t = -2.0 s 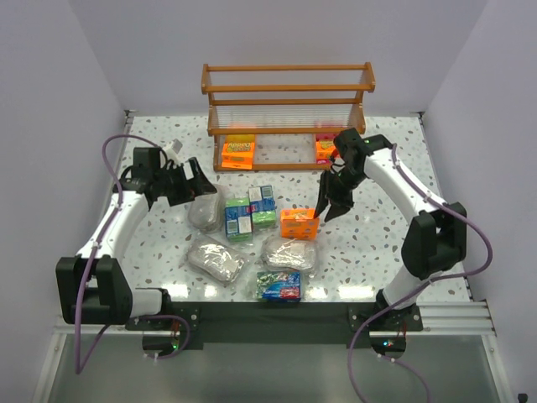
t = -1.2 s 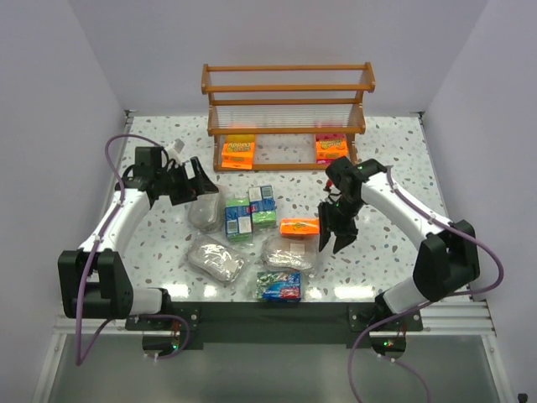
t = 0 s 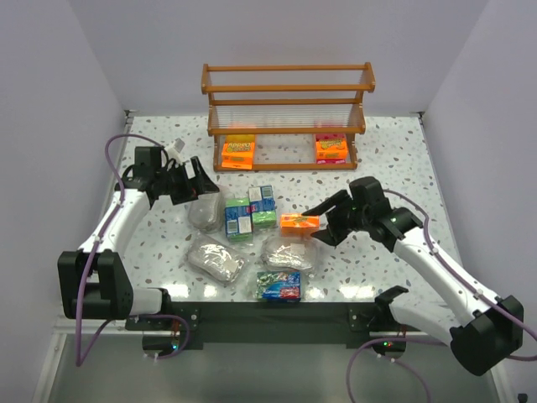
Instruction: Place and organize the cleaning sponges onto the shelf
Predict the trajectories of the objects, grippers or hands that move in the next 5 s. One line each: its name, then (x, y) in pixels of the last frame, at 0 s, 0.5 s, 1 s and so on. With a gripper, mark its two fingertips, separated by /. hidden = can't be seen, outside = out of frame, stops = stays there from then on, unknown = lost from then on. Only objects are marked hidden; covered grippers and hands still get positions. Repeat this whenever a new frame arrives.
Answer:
orange and pink sponge box: (300, 225) (299, 222) (299, 220) (298, 219) (296, 206) (295, 185) (296, 172) (292, 157) (290, 155) (286, 150) (286, 150)
blue and green sponge pack: (263, 207) (263, 207) (263, 207) (263, 207) (259, 198) (253, 186) stops
robot's right gripper: (303, 215)/(311, 233) (292, 214)/(301, 232) (290, 205)/(298, 224) (296, 211)/(302, 224) (301, 218)/(301, 218) (303, 189)/(303, 189) (303, 182)/(303, 182) (298, 167)/(298, 167) (294, 166)/(294, 166) (288, 162)/(288, 162) (288, 163)/(288, 163)

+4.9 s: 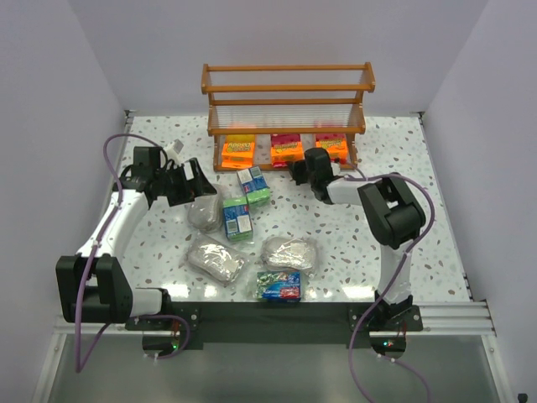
blue and green sponge pack: (253, 186) (253, 186) (253, 186) (254, 186) (254, 186) (256, 186) (281, 185) (302, 153) (321, 121) (327, 118) (334, 114)
robot's right gripper: (288, 164)/(288, 164) (288, 163)/(289, 175) (281, 161)/(288, 178) (257, 188)/(268, 203) (257, 195)/(266, 208) (260, 200)/(260, 200) (288, 195)/(288, 195) (308, 149)/(308, 149) (322, 133)/(322, 133) (330, 136)/(330, 136) (336, 122)/(336, 122)

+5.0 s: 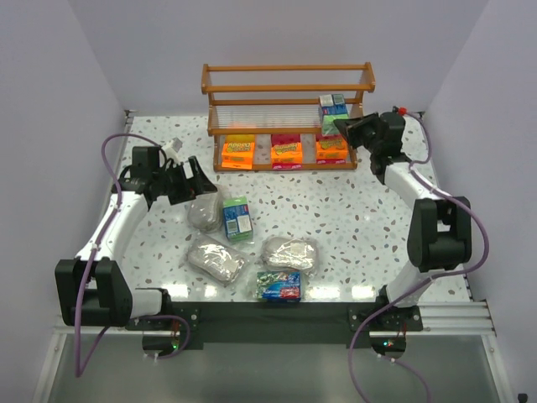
blue and green sponge pack: (237, 219) (237, 219) (237, 219) (237, 219) (237, 219) (240, 219) (248, 216) (254, 212) (254, 213) (255, 214) (261, 198)
robot's left gripper: (196, 196)/(216, 189) (196, 196)/(216, 189) (196, 196)/(216, 189) (202, 197)/(214, 192) (223, 232)/(223, 232) (221, 231)/(221, 231) (245, 233)/(245, 233) (261, 225)/(261, 225) (242, 215)/(242, 215) (222, 204)/(222, 204) (213, 183)/(213, 183)
robot's right gripper: (336, 122)/(336, 122) (335, 117)/(335, 117) (335, 108)/(336, 124) (300, 153)/(308, 165) (267, 219)/(267, 219) (266, 227)/(266, 227) (270, 227)/(271, 227) (261, 218)/(276, 222) (267, 206)/(280, 210) (267, 213)/(267, 213) (277, 198)/(277, 198)

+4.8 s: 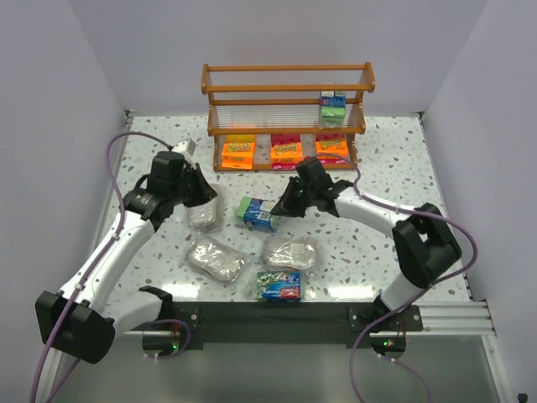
blue and green sponge pack: (258, 214) (267, 174) (279, 126) (292, 111) (289, 110) stops
blue, green and red sponge pack: (279, 285) (279, 285) (279, 285) (279, 285) (279, 285) (279, 285) (279, 285) (279, 285) (279, 285) (272, 286) (268, 293)
robot's left gripper: (216, 193)/(216, 193) (210, 179)/(210, 179) (208, 181)/(208, 181) (207, 180)/(207, 180) (206, 180)/(206, 180) (206, 180)/(206, 180) (208, 188)/(209, 187) (228, 211)/(232, 211) (246, 238)/(248, 239) (238, 218)/(240, 218) (218, 208)/(220, 207)
robot's right gripper: (273, 212)/(273, 212) (282, 175)/(282, 175) (292, 130)/(292, 130) (301, 117)/(301, 117) (293, 115)/(293, 115) (286, 104)/(287, 116) (286, 107)/(291, 125) (292, 222)/(310, 223) (307, 281)/(324, 276) (286, 283)/(300, 279) (288, 285)/(288, 285)

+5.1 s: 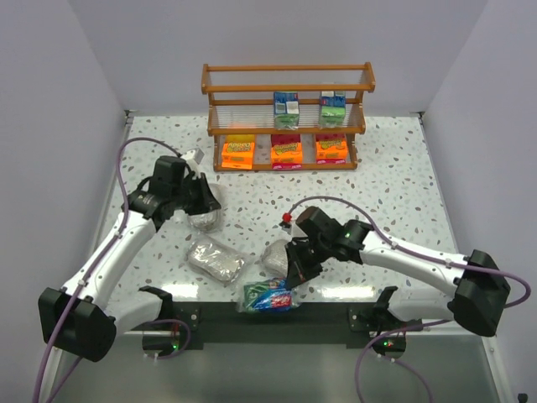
blue, green and red sponge pack: (268, 296) (281, 259) (283, 263) (283, 263) (279, 261) (262, 255) (251, 250) (258, 249) (241, 172) (242, 120) (238, 114)
silver sponge pack: (289, 258) (294, 228) (303, 228) (304, 229) (301, 228) (292, 237) (286, 248) (292, 256) stops
silver sponge pack: (216, 259) (216, 259) (216, 259) (216, 259) (214, 259) (202, 259) stops
robot's left gripper: (218, 206)/(220, 206) (217, 202)/(219, 202) (218, 202)/(219, 201) (221, 202)/(221, 202) (221, 202)/(221, 202) (217, 194)/(217, 194) (207, 176)/(207, 176) (209, 182)/(209, 182) (193, 169)/(193, 169) (189, 166)/(189, 166) (187, 167)/(187, 167)
robot's right gripper: (287, 287)/(287, 287) (299, 252)/(299, 252) (297, 264)/(316, 260) (295, 272)/(313, 271) (294, 264)/(297, 264) (281, 256)/(281, 256) (271, 248)/(271, 248) (279, 249)/(279, 249) (255, 181)/(255, 181) (249, 131)/(249, 131) (243, 125)/(243, 125)

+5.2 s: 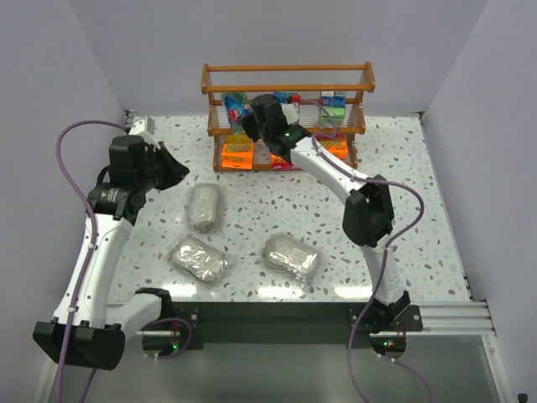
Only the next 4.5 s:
silver sponge pack: (291, 257) (291, 257) (291, 257) (291, 257) (291, 257) (291, 256) (286, 255) (285, 242) (286, 172) (312, 84)
robot's left gripper: (187, 169)/(187, 169) (188, 173)/(188, 173) (187, 175)/(187, 175) (193, 176)/(193, 176) (234, 195)/(234, 195) (243, 200)/(243, 200) (241, 202)/(241, 202) (236, 201)/(236, 201) (215, 177)/(215, 177) (215, 180)/(215, 180)
robot's right gripper: (241, 119)/(241, 119) (240, 113)/(240, 113) (233, 96)/(241, 122) (238, 124)/(254, 145) (308, 236)/(334, 245) (315, 268)/(336, 274) (304, 265)/(318, 269) (305, 261)/(305, 261) (304, 200)/(304, 201) (321, 97)/(321, 97)

